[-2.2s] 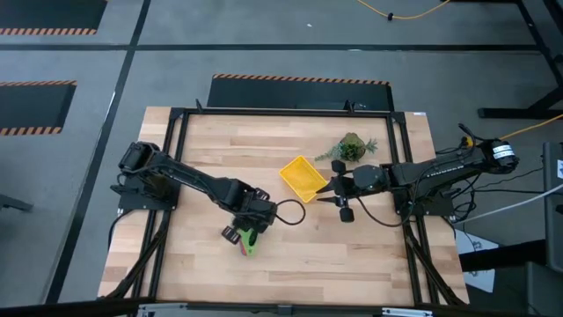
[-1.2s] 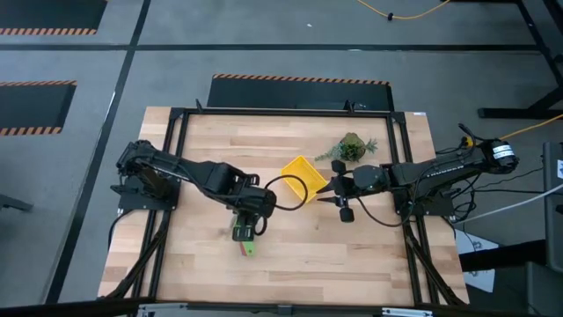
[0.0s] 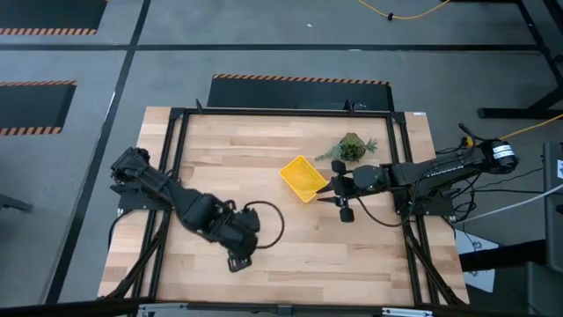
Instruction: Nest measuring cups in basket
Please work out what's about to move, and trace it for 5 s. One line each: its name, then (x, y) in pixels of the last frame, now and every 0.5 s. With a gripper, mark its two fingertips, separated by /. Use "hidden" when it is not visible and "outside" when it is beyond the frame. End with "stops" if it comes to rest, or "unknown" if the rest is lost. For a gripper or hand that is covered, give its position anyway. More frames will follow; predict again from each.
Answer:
robot's left gripper: (243, 234)/(247, 248) (219, 223)/(226, 236) (226, 244)/(231, 252) (230, 246)/(233, 251) (230, 242)/(234, 248) (233, 237)/(237, 243) (232, 239)/(237, 245) (236, 244)/(242, 248) (245, 247)/(250, 248) (252, 246)/(257, 248) (256, 246)/(261, 248)

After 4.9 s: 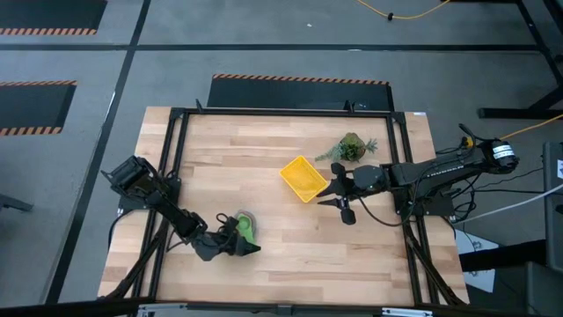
nested colorful measuring cups: (244, 231) (245, 230) (245, 230) (246, 229) (248, 229) (255, 224) (270, 206) (283, 187) (290, 180) (294, 181) (297, 181)
robot's left gripper: (256, 246)/(261, 248) (256, 246)/(261, 248) (256, 245)/(261, 247) (257, 246)/(260, 248) (258, 247)/(259, 248) (262, 246)/(263, 247) (278, 227)/(279, 228) (284, 210)/(284, 211) (298, 195)/(298, 196) (297, 197)/(298, 198) (299, 202)/(300, 203)

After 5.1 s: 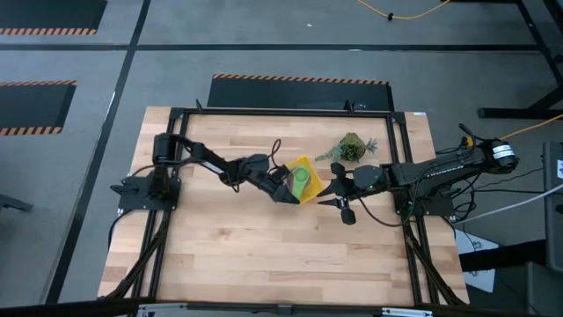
robot's left gripper: (300, 202)/(300, 203) (299, 202)/(300, 203) (299, 202)/(300, 203) (298, 200)/(299, 201) (295, 199)/(296, 198) (290, 203)/(292, 201) (289, 204)/(291, 202) (287, 203)/(290, 200) (284, 207)/(287, 204) stops

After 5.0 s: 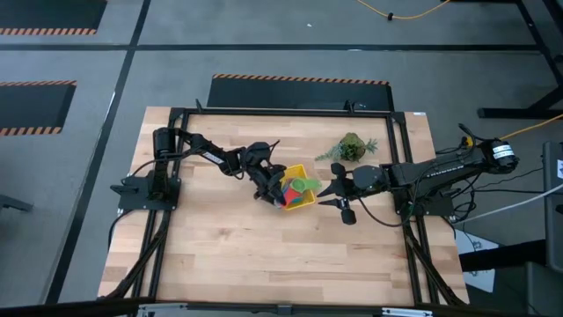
robot's left gripper: (282, 207)/(286, 205) (279, 211)/(282, 208) (274, 216)/(278, 213) (274, 214)/(277, 211) (289, 178)/(287, 178) (265, 161)/(268, 166) (257, 180)/(261, 187) (268, 193)/(272, 199) (271, 197)/(274, 203) stops
robot's right gripper: (318, 203)/(317, 197) (318, 203)/(317, 197) (319, 203)/(318, 198) (320, 204)/(319, 198) (317, 194)/(317, 188) (313, 178)/(314, 173) (311, 167)/(312, 162) (312, 175)/(313, 170) (312, 191)/(312, 186) (312, 199)/(312, 194) (313, 200)/(313, 195)

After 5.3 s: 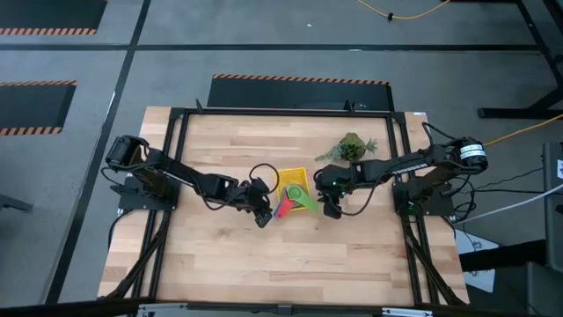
robot's left gripper: (269, 205)/(273, 211) (273, 205)/(277, 211) (275, 201)/(279, 206) (265, 197)/(271, 203) (276, 210)/(281, 215) (281, 211)/(285, 216) (281, 213)/(285, 217) (280, 202)/(283, 207) (256, 164)/(255, 173) (218, 154)/(216, 166) (201, 159)/(199, 170)
robot's right gripper: (318, 201)/(318, 197) (314, 210)/(313, 205) (306, 217)/(306, 211) (315, 215)/(314, 210) (307, 217)/(306, 212) (298, 218)/(297, 213) (297, 220)/(296, 215) (306, 214)/(304, 209) (340, 198)/(337, 192) (363, 190)/(360, 183) (369, 188)/(366, 181)

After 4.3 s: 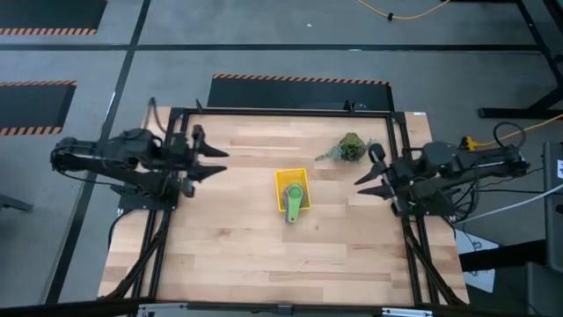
robot's left gripper: (230, 155)/(228, 167) (204, 154)/(202, 166) (201, 164)/(200, 175) (209, 170)/(207, 181) (220, 177)/(218, 187) stops
robot's right gripper: (357, 192)/(354, 186) (368, 188)/(365, 181) (369, 188)/(366, 181) (369, 188)/(366, 181) (369, 188)/(366, 181) (367, 186)/(365, 178) (341, 175)/(340, 168) (345, 168)/(344, 161) (362, 170)/(361, 164) (374, 172)/(372, 166) (386, 173)/(384, 167)

